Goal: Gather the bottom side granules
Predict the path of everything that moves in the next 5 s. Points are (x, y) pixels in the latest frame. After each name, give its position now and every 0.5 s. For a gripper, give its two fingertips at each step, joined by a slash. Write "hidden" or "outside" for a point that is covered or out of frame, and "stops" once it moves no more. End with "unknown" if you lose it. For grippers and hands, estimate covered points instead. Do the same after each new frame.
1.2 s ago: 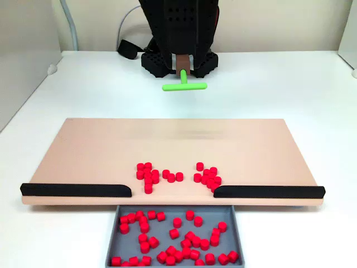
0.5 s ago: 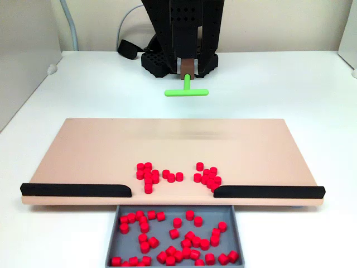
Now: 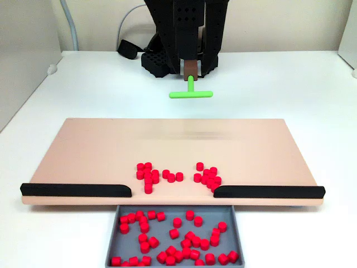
green T-shaped pusher with brown handle: (191, 80) (192, 80) (193, 80) (194, 83) (196, 95) (198, 117) (200, 132) (201, 139) (204, 145) (206, 151) (206, 154)
black robot gripper: (178, 74)/(204, 74) (179, 74)/(205, 74) (180, 74)/(205, 74) (181, 76)/(207, 76) (184, 87)/(209, 88) (186, 109)/(210, 109) (189, 124)/(213, 124) (190, 130)/(214, 131) (192, 135)/(216, 136) (193, 140)/(218, 141) (194, 143)/(218, 144)

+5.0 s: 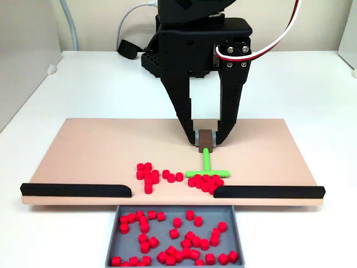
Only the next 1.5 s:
green T-shaped pusher with brown handle: (206, 154) (201, 143) (190, 95) (181, 94)
black robot gripper: (194, 143)/(218, 144) (190, 132)/(214, 133) (179, 89)/(204, 89) (169, 87)/(195, 88)

